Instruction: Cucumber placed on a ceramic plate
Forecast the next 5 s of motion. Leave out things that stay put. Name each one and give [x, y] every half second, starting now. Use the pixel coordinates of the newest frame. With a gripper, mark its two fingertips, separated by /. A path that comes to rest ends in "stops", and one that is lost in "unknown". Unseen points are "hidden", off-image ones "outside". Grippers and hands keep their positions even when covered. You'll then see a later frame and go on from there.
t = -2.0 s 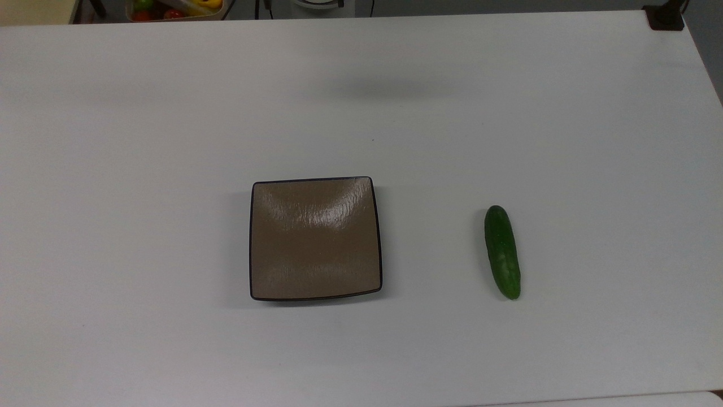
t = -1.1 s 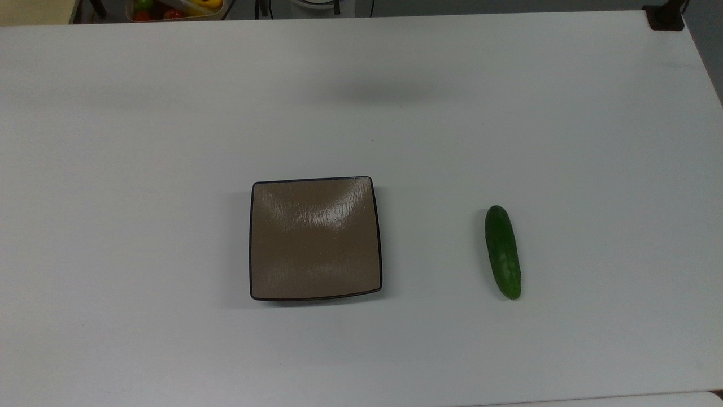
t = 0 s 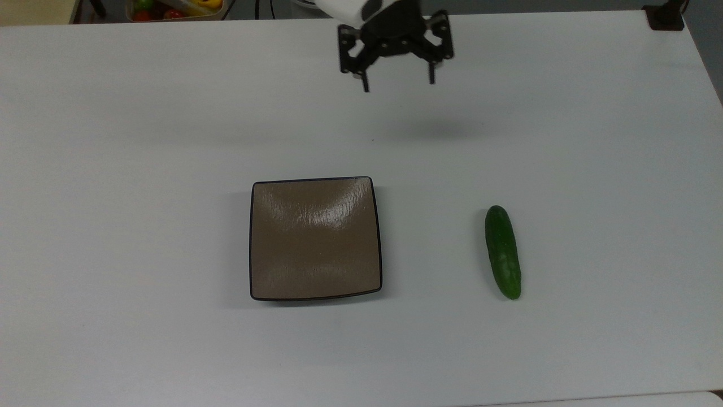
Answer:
green cucumber: [503, 252] [503, 252] [503, 252] [503, 252] [503, 252] [504, 252] [506, 252] [511, 252] [521, 239] [516, 193] [475, 132]
gripper: [372, 88]/[432, 81] [441, 141]/[502, 135] [482, 200]/[539, 192] [483, 247]/[536, 240] [483, 260]/[533, 254] [484, 261]/[534, 254] [492, 264]/[521, 260] [495, 264]/[519, 261] [510, 254]/[536, 250] [502, 204]/[531, 202] [465, 127]/[497, 127]

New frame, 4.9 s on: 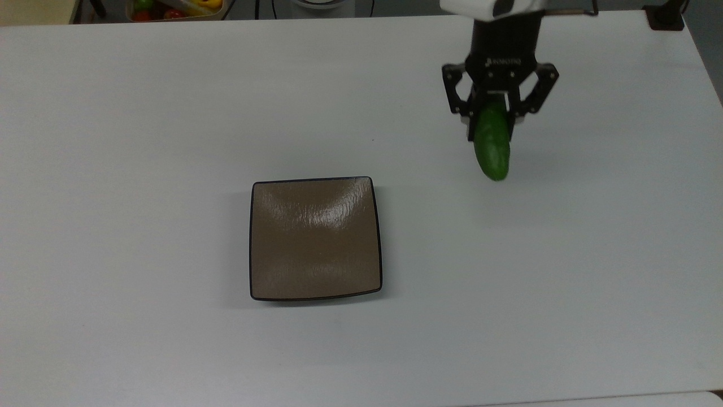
green cucumber: [491, 136] [415, 119] [341, 132] [295, 186] [297, 222] [306, 234] [301, 240] stops
gripper: [473, 141]/[506, 142] [411, 106]/[443, 103] [320, 120]/[352, 117] [279, 192]/[308, 191] [284, 229]/[311, 228] [294, 245]/[320, 244] [288, 242]/[331, 240] [281, 230]/[336, 227] [276, 139]/[336, 135] [259, 32]/[322, 35] outside

